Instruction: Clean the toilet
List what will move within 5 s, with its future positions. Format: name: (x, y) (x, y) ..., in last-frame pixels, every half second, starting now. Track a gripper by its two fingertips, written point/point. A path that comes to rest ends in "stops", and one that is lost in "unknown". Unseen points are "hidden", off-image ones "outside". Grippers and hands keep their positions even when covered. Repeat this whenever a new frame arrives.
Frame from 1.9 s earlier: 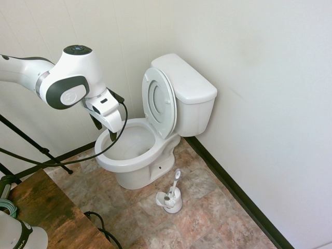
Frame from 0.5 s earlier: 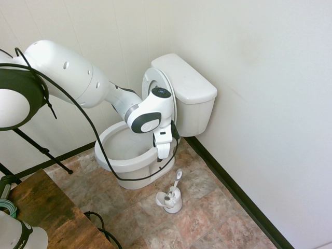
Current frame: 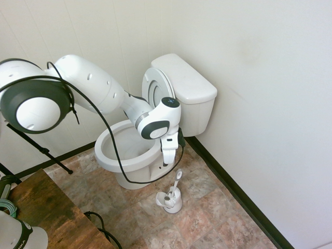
white toilet brush: (173, 188) (173, 188) (173, 188) (173, 188) (173, 188) (173, 188) (173, 189) (171, 190) (168, 190) (164, 189) (157, 163)
robot gripper: (165, 166)/(162, 152) (174, 172)/(172, 157) (176, 175)/(174, 161) (177, 177)/(175, 165) (178, 179)/(177, 169) (178, 179)/(178, 172) (178, 180)/(177, 176) (174, 180)/(174, 176) (169, 177)/(169, 173) (164, 173)/(163, 168) (153, 146)/(151, 142)

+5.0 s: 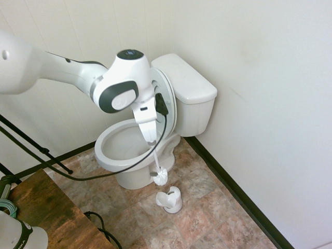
white toilet brush: (157, 163) (149, 150) (141, 137) (139, 130) (142, 132) (136, 130) (133, 133) (132, 140) (131, 146) (133, 145) (136, 141)
robot gripper: (153, 146)/(151, 142) (144, 133)/(143, 130) (135, 121)/(134, 118) (131, 114)/(130, 111) (134, 115)/(133, 112) (127, 114)/(126, 112) (123, 120)/(122, 118) (121, 130)/(120, 127) (119, 139)/(118, 136) (124, 136)/(122, 133) (130, 128)/(129, 125)

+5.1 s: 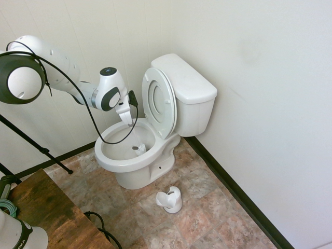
white toilet brush: (136, 140) (131, 134) (132, 134) (145, 147) (158, 159) (162, 169) (165, 178) (169, 179) (169, 181) (170, 186) (168, 186)
robot gripper: (131, 127)/(130, 123) (125, 119)/(124, 116) (125, 118)/(124, 115) (139, 130)/(138, 126) (153, 142)/(153, 138) (159, 153)/(159, 149) (166, 163)/(166, 160) (171, 167)/(171, 163) (172, 171)/(172, 168) (171, 175)/(171, 172) (171, 174)/(171, 171)

